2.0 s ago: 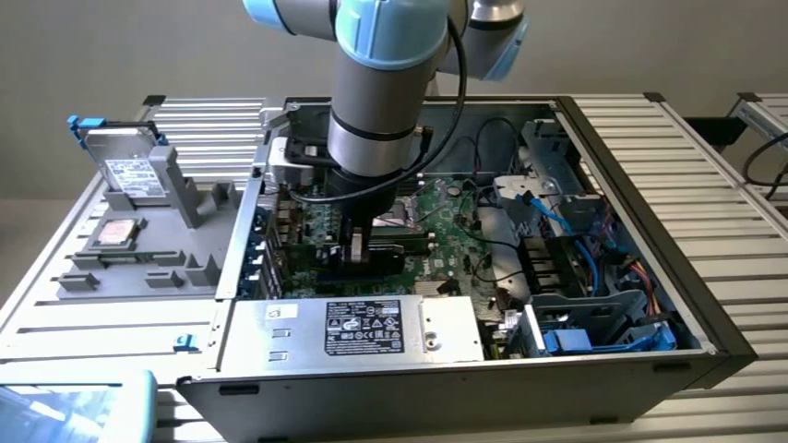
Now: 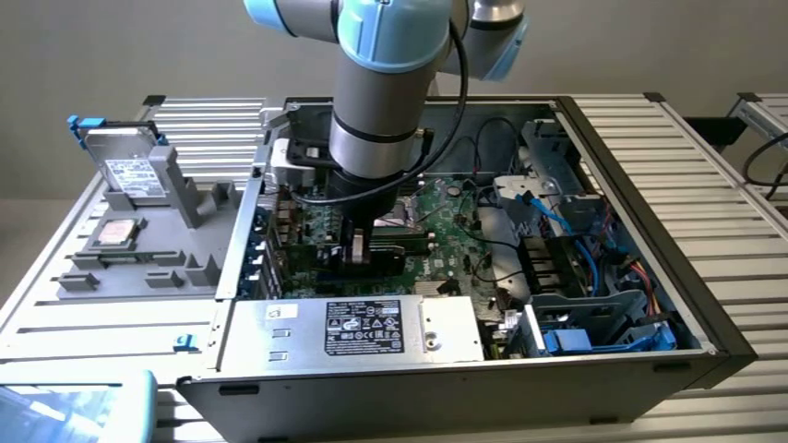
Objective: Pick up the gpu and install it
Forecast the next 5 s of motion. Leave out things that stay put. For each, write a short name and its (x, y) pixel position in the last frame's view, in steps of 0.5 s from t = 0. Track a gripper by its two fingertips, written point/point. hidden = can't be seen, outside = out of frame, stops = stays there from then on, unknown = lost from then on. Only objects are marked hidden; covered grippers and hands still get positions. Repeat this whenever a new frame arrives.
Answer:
gripper: (347, 258)/(347, 270) (348, 258)/(347, 270) (348, 258)/(347, 270) (348, 258)/(347, 270) (348, 258)/(348, 271) (348, 254)/(348, 271) (348, 246)/(348, 264) (348, 237)/(347, 255) (347, 226)/(346, 244) (346, 219)/(346, 237) (346, 219)/(346, 237)

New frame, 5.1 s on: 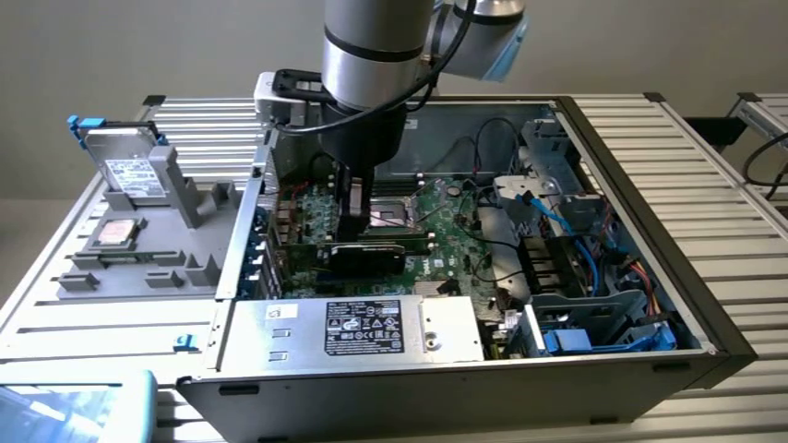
gripper: (346, 219)/(346, 237) (346, 220)/(346, 237) (346, 228)/(346, 229) (345, 228)/(345, 229) (339, 228)/(339, 230) (339, 229)/(339, 230) (335, 230)/(335, 231) (336, 233)/(336, 234) (336, 236)/(336, 237) stops

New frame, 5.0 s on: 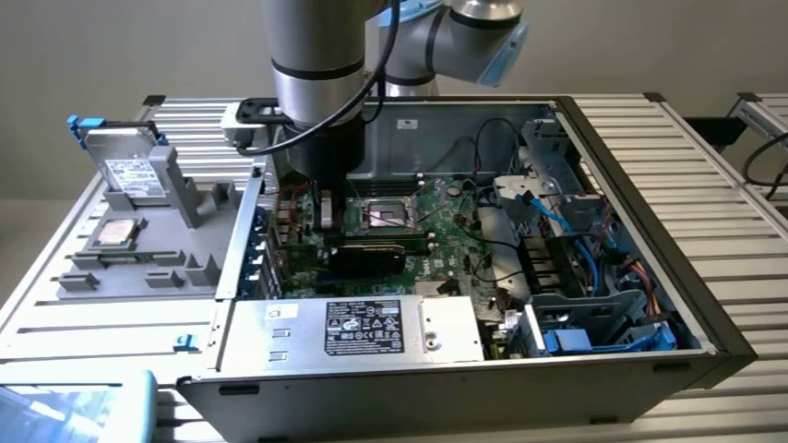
gripper: (334, 240)/(334, 241) (333, 239)/(333, 241) (332, 241)/(332, 242) (332, 242)/(332, 243) (331, 244)/(331, 245) (331, 243)/(331, 244) (330, 241)/(330, 242) (331, 234)/(331, 235) (344, 234)/(344, 235) (356, 236)/(356, 238) (357, 237)/(357, 238)

